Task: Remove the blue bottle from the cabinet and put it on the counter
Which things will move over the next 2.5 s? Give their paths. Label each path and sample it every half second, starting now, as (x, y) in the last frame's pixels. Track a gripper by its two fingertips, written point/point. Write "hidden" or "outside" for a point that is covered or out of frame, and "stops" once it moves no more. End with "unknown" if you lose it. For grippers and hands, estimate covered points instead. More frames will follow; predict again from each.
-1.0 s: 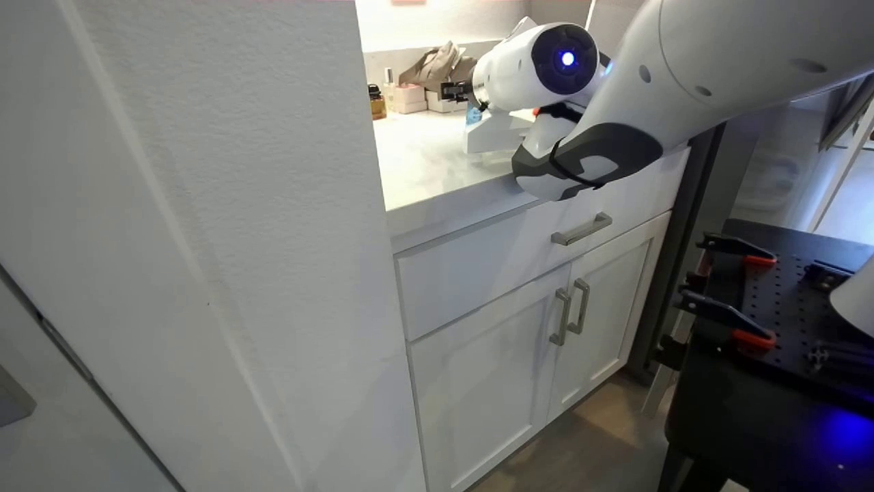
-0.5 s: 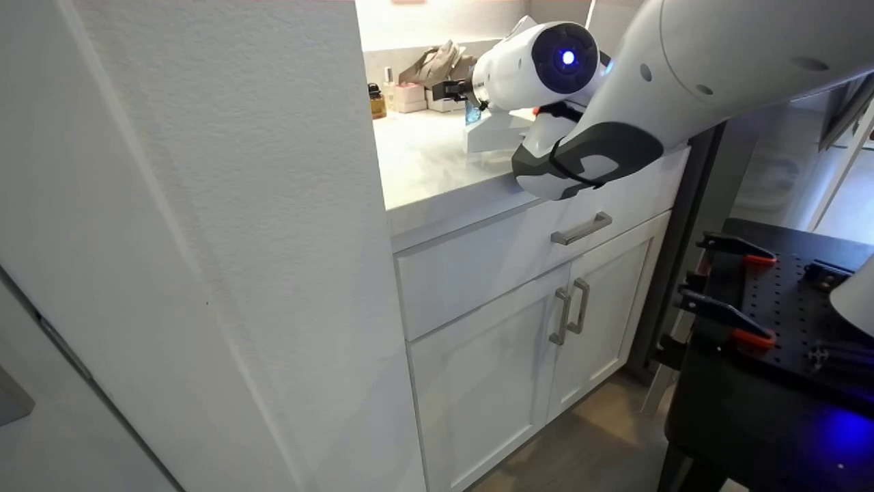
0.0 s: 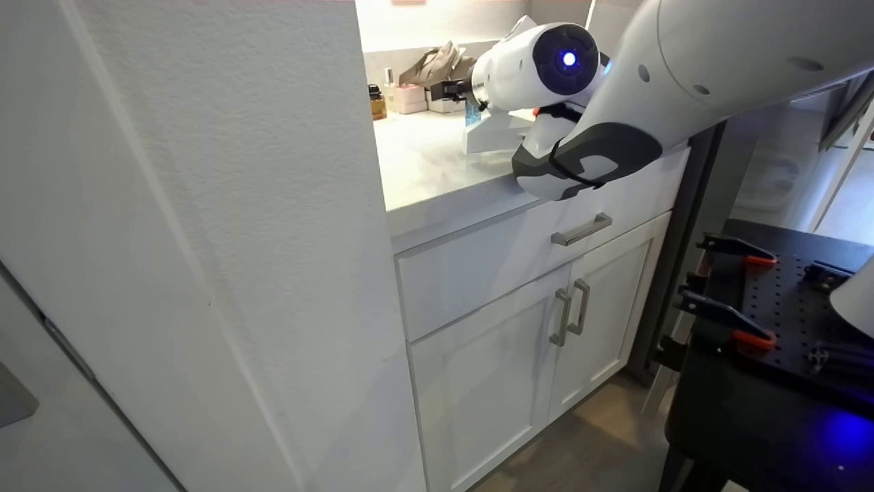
gripper: (482, 90)/(441, 94) (446, 42)/(401, 46) (446, 45)/(402, 48) (442, 41)/(398, 44) (446, 20)/(400, 21) (447, 13)/(401, 13)

